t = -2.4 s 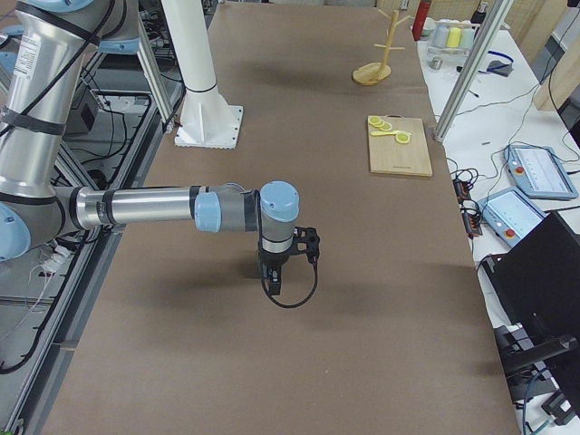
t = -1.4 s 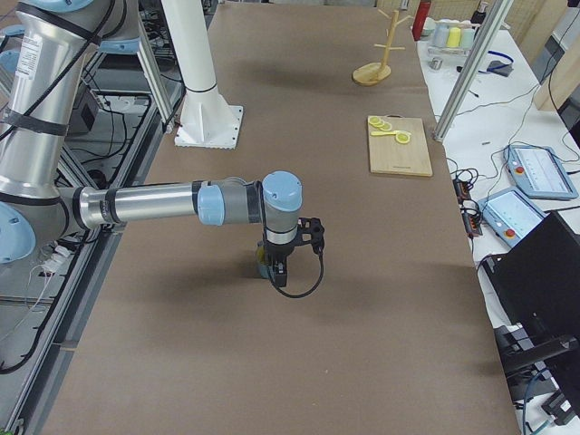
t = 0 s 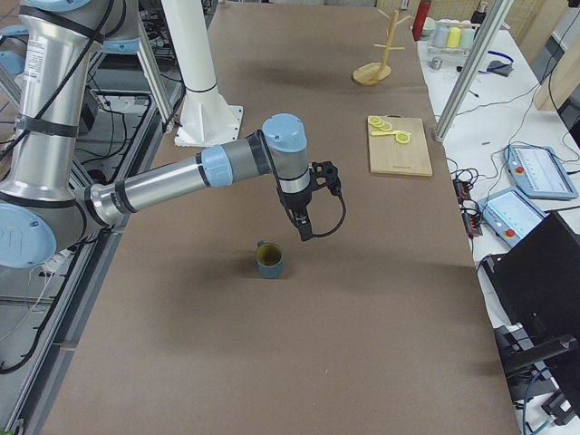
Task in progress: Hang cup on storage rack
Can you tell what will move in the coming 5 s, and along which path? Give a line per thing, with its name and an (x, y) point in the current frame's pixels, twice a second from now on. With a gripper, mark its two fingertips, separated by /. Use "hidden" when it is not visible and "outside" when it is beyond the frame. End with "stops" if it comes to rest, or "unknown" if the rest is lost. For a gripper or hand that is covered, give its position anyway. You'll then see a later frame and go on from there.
dark teal mug with yellow interior: (269, 260) (269, 260) (269, 260) (269, 260) (269, 260) (269, 260) (269, 260) (273, 257) (287, 247) (302, 235) (320, 189)
robot's right gripper: (297, 212)/(306, 238) (295, 223)/(303, 250) (289, 227)/(297, 252) (284, 238)/(292, 263) (276, 251)/(282, 277) (273, 255)/(279, 280) (272, 259)/(276, 276) (274, 266)/(275, 269) (281, 260)/(281, 261) (308, 234)/(308, 235) (326, 193)/(325, 194)

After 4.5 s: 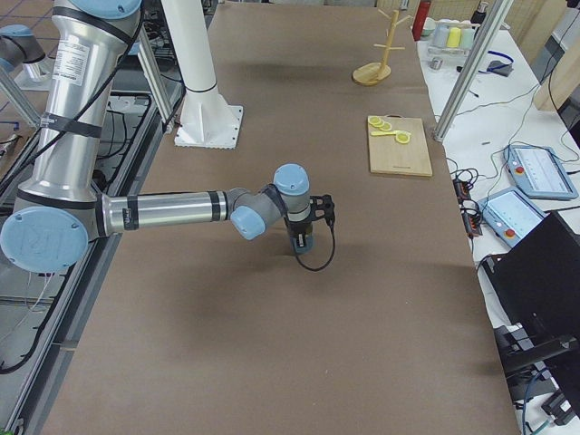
dark teal mug with yellow interior: (301, 237) (320, 191) (330, 152) (323, 131) (315, 122) stops
robot's right gripper: (307, 235)/(307, 236) (325, 194)/(325, 195) (329, 155)/(328, 156) (317, 132)/(316, 132) (307, 121)/(306, 121) (309, 119)/(308, 119) (310, 119)/(309, 119) (310, 118)/(308, 120) (325, 111)/(315, 121) (341, 124)/(335, 140) (356, 162)/(357, 181)

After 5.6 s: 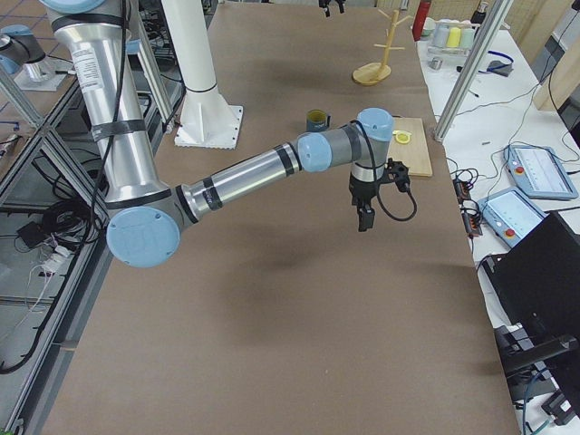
robot's left gripper: (343, 25)/(329, 29) (347, 63)/(332, 66) (344, 88)/(329, 93) (338, 101)/(323, 105) (338, 108)/(324, 112) (337, 115)/(324, 119) (337, 116)/(325, 120) (335, 118)/(324, 121) (328, 121)/(325, 122) (326, 119)/(326, 119) (329, 114)/(328, 114)
robot's right gripper: (348, 227)/(356, 253) (330, 254)/(339, 284) (326, 257)/(334, 287) (324, 259)/(332, 290) (322, 261)/(330, 292) (322, 263)/(328, 293) stops

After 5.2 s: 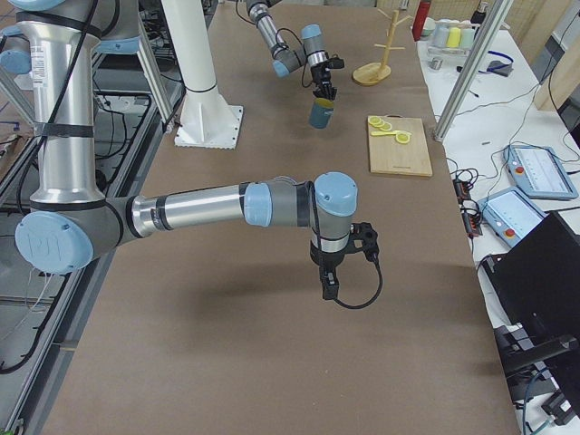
dark teal mug with yellow interior: (321, 112) (340, 96) (359, 80) (375, 65) (378, 55) (381, 46) (384, 38) (388, 35) (392, 31) (397, 27) (399, 25)
robot's left gripper: (331, 111)/(331, 111) (339, 103)/(339, 103) (353, 89)/(353, 89) (366, 75)/(366, 75) (370, 71)/(370, 70) (371, 58)/(372, 57) (369, 50)/(369, 49) (374, 47)/(375, 46) (381, 44)/(382, 43) (386, 38)/(387, 38) (387, 38)/(387, 37)
robot's right gripper: (321, 265)/(327, 296) (319, 266)/(325, 297) (312, 272)/(317, 304) (305, 277)/(309, 309) (304, 277)/(307, 309) (306, 274)/(310, 306) (308, 271)/(312, 303) stops

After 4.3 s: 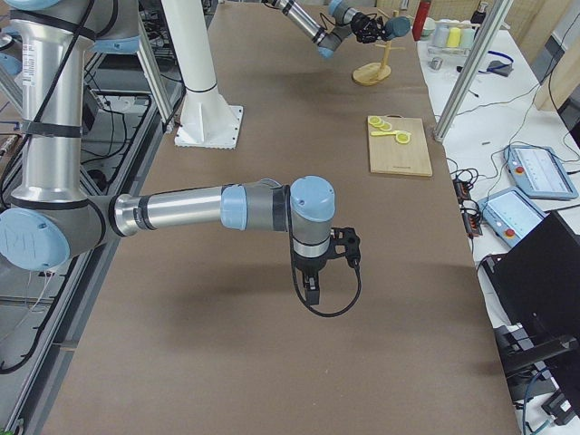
robot's left gripper: (385, 40)/(386, 39) (387, 37)/(388, 37) (385, 39)/(386, 38) (383, 40)/(384, 39) (382, 42)/(383, 41) (381, 44)/(382, 43) (379, 47)/(383, 41) (373, 51)/(385, 36) (372, 51)/(385, 35) (368, 46)/(381, 30) (363, 38)/(375, 20)

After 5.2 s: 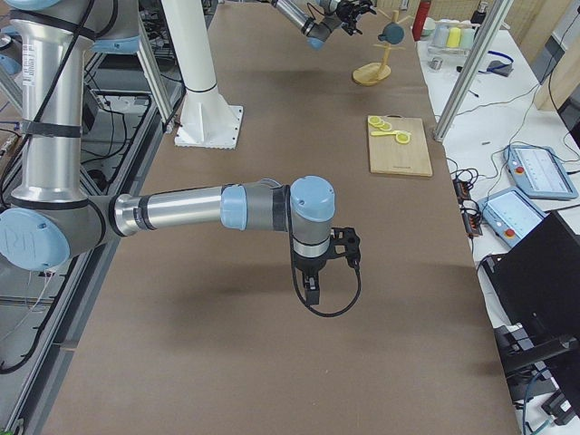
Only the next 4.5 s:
robot's left gripper: (361, 34)/(374, 16) (355, 32)/(365, 11) (346, 34)/(348, 15) (344, 33)/(337, 25) (349, 31)/(338, 33) (357, 15)/(345, 23) outside/(352, 9) outside/(353, 3) outside/(353, 2) outside/(338, 7)

